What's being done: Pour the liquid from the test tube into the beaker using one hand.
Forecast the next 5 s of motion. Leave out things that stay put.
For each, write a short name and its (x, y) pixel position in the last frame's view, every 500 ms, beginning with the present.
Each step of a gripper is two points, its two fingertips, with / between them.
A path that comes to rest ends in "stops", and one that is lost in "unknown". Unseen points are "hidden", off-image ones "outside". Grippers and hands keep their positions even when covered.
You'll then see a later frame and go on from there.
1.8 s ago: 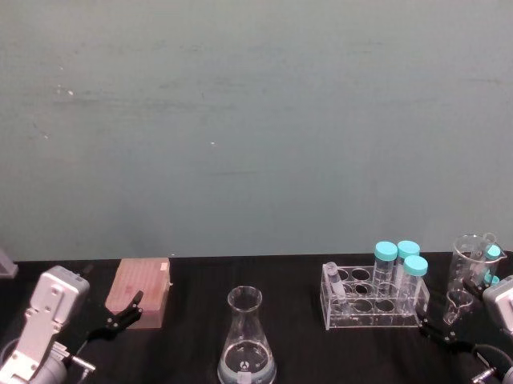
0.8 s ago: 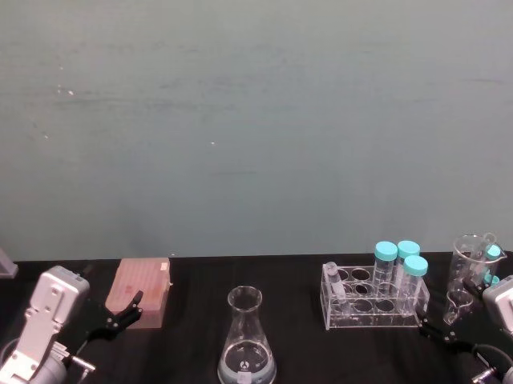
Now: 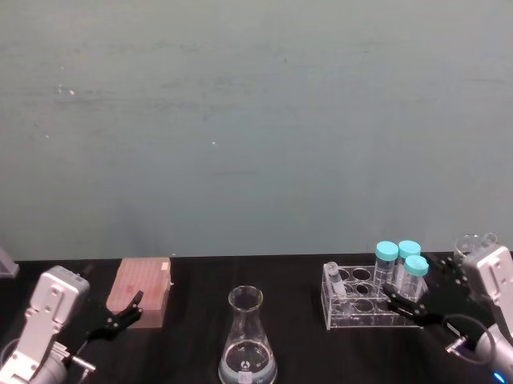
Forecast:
right gripper: (384, 287)/(427, 256) (355, 267)/(394, 234) (340, 273)/(374, 241) (332, 278)/(364, 245) (324, 283)/(354, 250) (317, 286)/(346, 254) (315, 286)/(346, 254) (315, 286)/(345, 254) (320, 283)/(342, 257) (329, 275)/(339, 263) (331, 274)/(338, 265)

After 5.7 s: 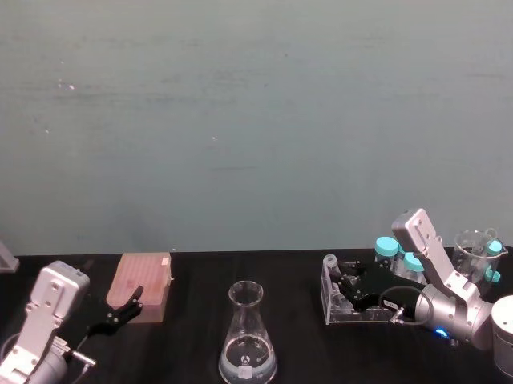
clear uncapped test tube: (338, 282) (339, 276) (341, 266) (340, 257) (336, 249) (332, 242) (325, 236) (315, 237) (302, 242) (288, 246) (275, 251)
right gripper: (331, 274)/(338, 265) (333, 268)/(341, 260) (335, 259)/(344, 250) (333, 250)/(343, 240) (328, 242)/(338, 232) (324, 234)/(333, 223) (314, 231)/(322, 219) (301, 235)/(308, 222) (288, 242)/(294, 228) (275, 248)/(280, 234) (263, 254)/(266, 241)

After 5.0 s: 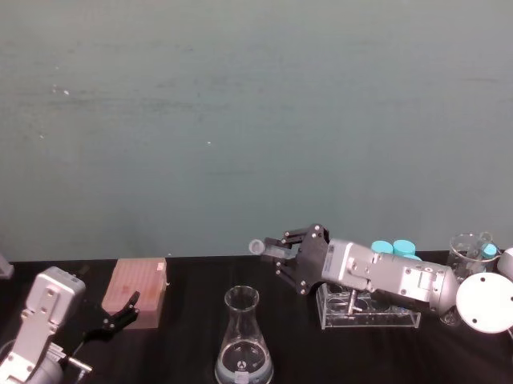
right gripper: (263, 254)/(266, 241) (263, 259)/(265, 246) (259, 265)/(260, 252) (261, 266)/(261, 254) (262, 262)/(261, 250) (262, 264)/(261, 252) (265, 265)/(262, 253) (264, 267)/(260, 256) stops

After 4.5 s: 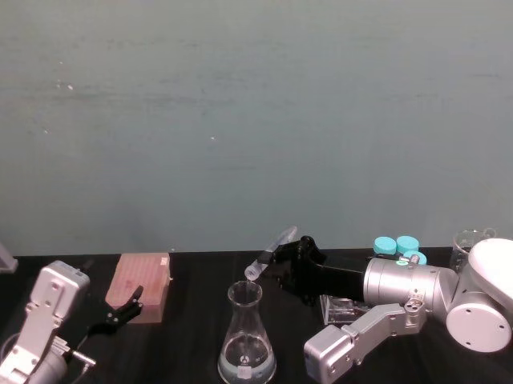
clear uncapped test tube: (271, 254) (270, 252) (270, 248) (270, 245) (273, 243) (294, 232) (321, 225) (327, 243) (333, 256) (334, 265) (334, 270)
right gripper: (264, 267)/(259, 258) (264, 266)/(258, 258) (264, 263)/(258, 254) (264, 261)/(258, 253) (266, 255)/(263, 244) (284, 235)/(286, 220) (309, 222)/(316, 209) (319, 237)/(327, 225) (326, 247)/(334, 236) (326, 255)/(335, 245) (325, 261)/(334, 250)

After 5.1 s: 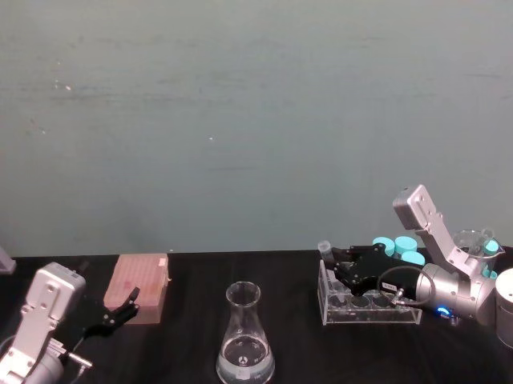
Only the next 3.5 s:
clear uncapped test tube: (333, 271) (334, 275) (335, 279) (335, 282) (335, 282) (336, 282) stops
right gripper: (325, 262)/(333, 251) (322, 266)/(336, 248) (319, 270)/(338, 245) (316, 274)/(340, 242) (315, 274)/(341, 241) stops

